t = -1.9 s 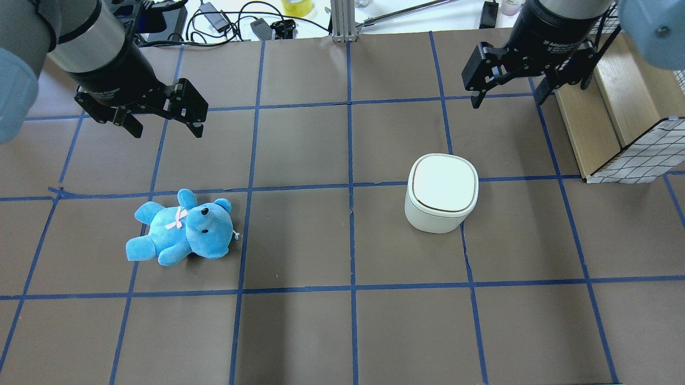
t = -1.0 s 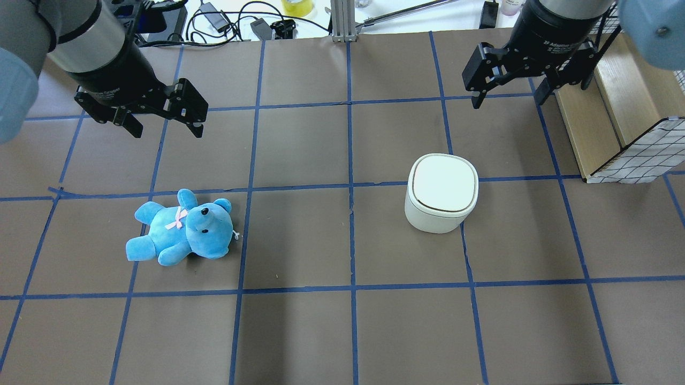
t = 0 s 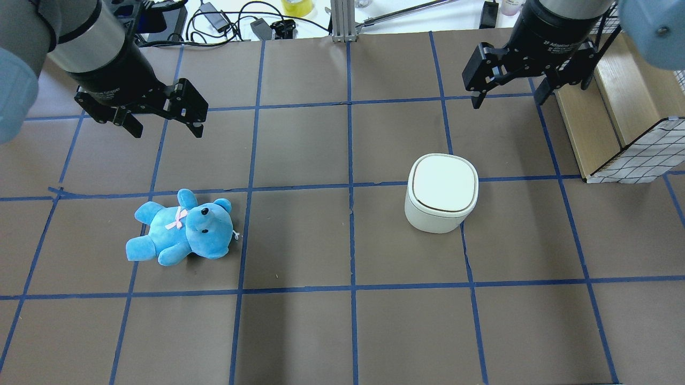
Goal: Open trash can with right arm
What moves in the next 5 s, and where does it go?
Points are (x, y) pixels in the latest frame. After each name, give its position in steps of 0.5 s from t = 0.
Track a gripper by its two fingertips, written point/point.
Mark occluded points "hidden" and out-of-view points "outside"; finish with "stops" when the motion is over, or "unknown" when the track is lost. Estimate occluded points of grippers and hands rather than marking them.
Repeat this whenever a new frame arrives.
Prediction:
robot's right gripper: (477, 103)/(535, 100) (474, 101)/(532, 101) (465, 109)/(488, 111) (440, 132)/(440, 132) (438, 154)/(438, 154) (451, 170)/(451, 170) (452, 183)/(452, 183) (453, 181)/(453, 181) (466, 171)/(466, 171) (479, 156)/(479, 156) (490, 136)/(493, 136)

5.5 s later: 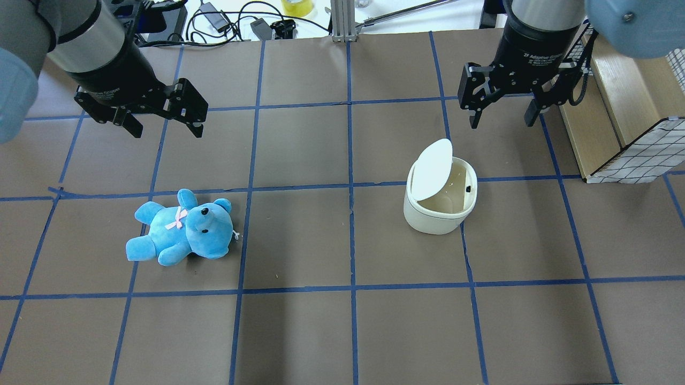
robot's right gripper: (478, 124)/(523, 123) (482, 116)/(540, 113) (489, 111)/(547, 105) (503, 110)/(561, 102) (504, 107)/(565, 105) (501, 107)/(562, 106) (493, 121)/(553, 121) (489, 126)/(549, 125) (493, 118)/(554, 117) (491, 114)/(552, 113) (488, 115)/(548, 115)

